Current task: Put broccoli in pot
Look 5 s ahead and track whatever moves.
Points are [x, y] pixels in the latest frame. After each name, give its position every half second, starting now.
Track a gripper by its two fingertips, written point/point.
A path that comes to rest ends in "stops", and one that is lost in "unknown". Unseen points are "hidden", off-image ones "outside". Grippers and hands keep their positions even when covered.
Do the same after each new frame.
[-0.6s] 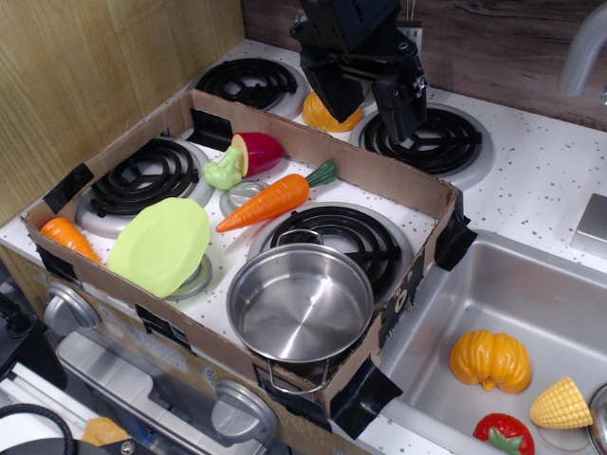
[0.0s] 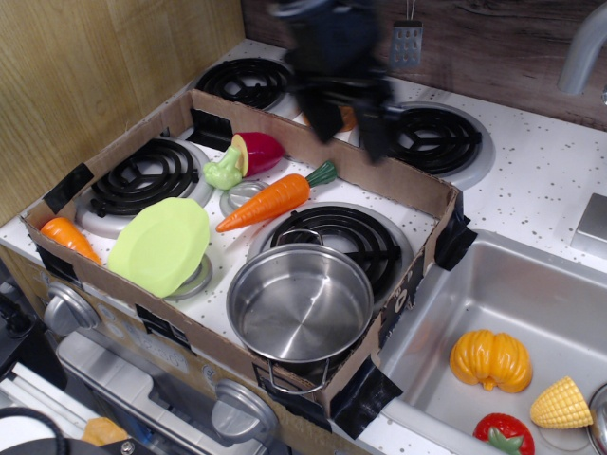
light green toy broccoli: [224, 170] [224, 170] [224, 170] [224, 170] [224, 170] [223, 170] [222, 172] [210, 109] [238, 92] [274, 144] [290, 220]
black robot gripper: [325, 141]/[377, 161] [282, 138]/[329, 157] [239, 135]/[282, 153] [196, 131]/[235, 150] [190, 154]/[230, 171] [198, 169]/[234, 184] [204, 172]/[234, 187] [194, 109]/[227, 123] [219, 97]/[261, 110] [251, 154]/[304, 169] [259, 212]/[320, 225]

